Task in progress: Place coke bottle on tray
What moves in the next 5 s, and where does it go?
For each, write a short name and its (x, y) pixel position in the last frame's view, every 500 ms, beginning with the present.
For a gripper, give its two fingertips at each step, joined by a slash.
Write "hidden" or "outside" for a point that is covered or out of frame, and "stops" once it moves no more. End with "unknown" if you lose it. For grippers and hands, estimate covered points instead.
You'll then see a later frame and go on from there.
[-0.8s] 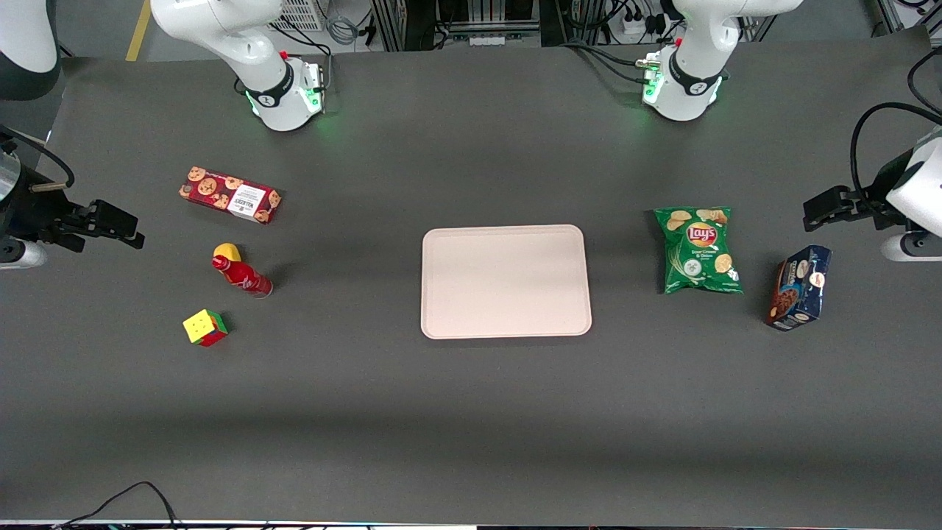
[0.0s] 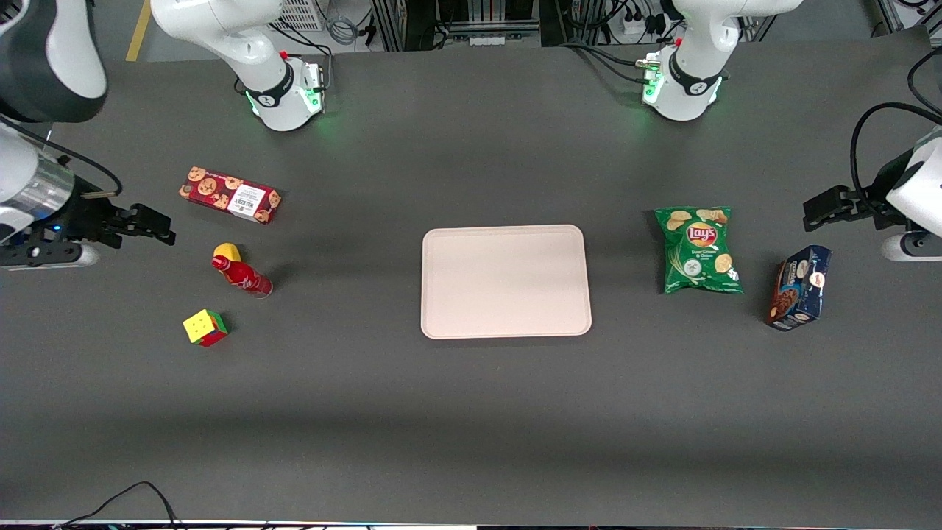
red coke bottle: (243, 275) (243, 275) (243, 275) (243, 275) (242, 276) (240, 277) (238, 278) (233, 276) (220, 267) (261, 254) (350, 244)
gripper: (124, 244)/(172, 241) (173, 241)/(217, 236) (193, 258)/(235, 250) (198, 268)/(238, 261) (196, 272)/(233, 266) (202, 271)/(235, 265) (214, 271)/(228, 268) (210, 269)/(225, 266) (190, 261)/(205, 258) (229, 241)/(247, 238) (328, 229)/(346, 228)

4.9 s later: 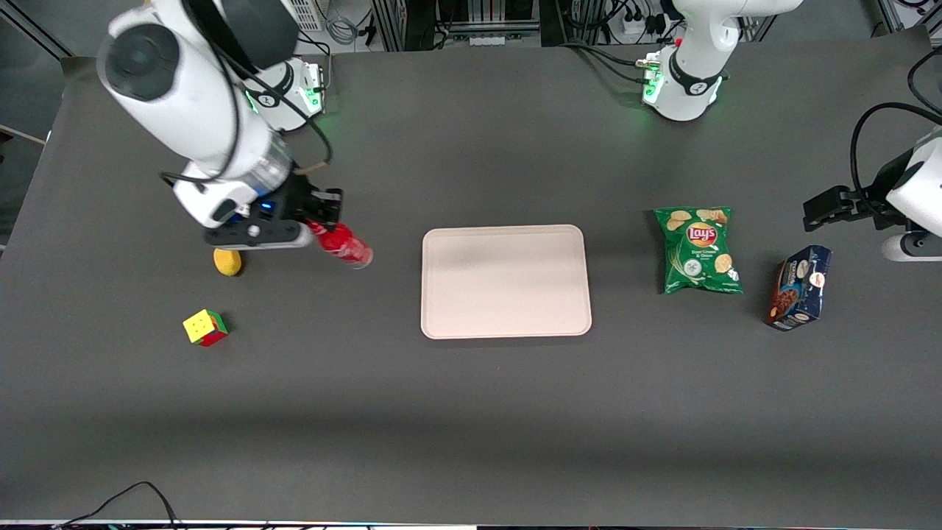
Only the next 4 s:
red coke bottle: (341, 243) (418, 255) (431, 268) (444, 281) stops
gripper: (316, 228)/(334, 227) (403, 242)/(420, 243) (429, 265)/(445, 267) (434, 275)/(449, 278) (433, 275)/(450, 278) (422, 274)/(461, 280) (365, 285)/(412, 293) (219, 271)/(269, 273) (125, 247)/(175, 246)

